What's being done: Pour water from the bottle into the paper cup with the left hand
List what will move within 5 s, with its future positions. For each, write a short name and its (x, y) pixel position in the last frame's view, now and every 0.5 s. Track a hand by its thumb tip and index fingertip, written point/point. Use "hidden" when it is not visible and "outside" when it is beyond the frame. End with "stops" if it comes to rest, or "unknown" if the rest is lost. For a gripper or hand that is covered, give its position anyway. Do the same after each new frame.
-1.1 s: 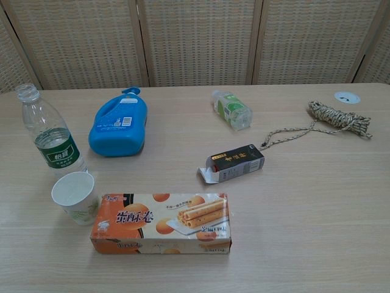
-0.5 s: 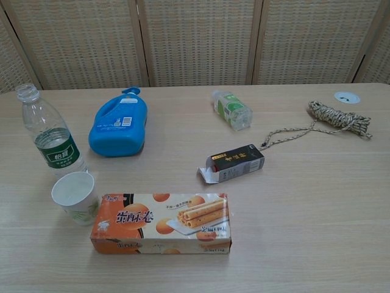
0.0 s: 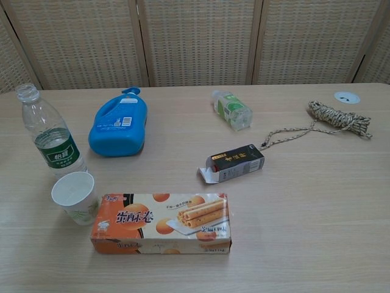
clear water bottle with dark green label: (53, 137) (53, 137) (53, 137) (54, 133) (41, 119) (17, 120) (9, 148) (11, 160) (16, 163) (18, 162) (17, 159)
five-fingered robot hand: outside (33, 153)/(35, 104) (66, 152)/(65, 106) (73, 141)/(72, 111) (59, 127)/(64, 115) (29, 142)/(41, 119) (10, 172)/(29, 143) (7, 181)/(30, 155) (13, 181)/(37, 157) (14, 179)/(39, 155) (13, 176)/(38, 152)

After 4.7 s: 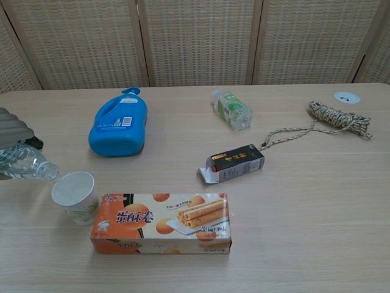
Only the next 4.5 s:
clear water bottle with dark green label: (17, 161) (17, 158) (18, 153) (21, 135) (32, 115) (48, 119) (63, 129) (63, 135) (62, 138) (61, 139)
five-fingered robot hand: (12, 178)/(38, 154) (13, 175)/(38, 150) (18, 173)/(39, 145) (33, 153)/(44, 128) (52, 122)/(55, 110) (68, 120)/(68, 109) (81, 130)/(83, 115) (82, 141)/(76, 103) (72, 147)/(68, 97) (26, 128)/(29, 82)

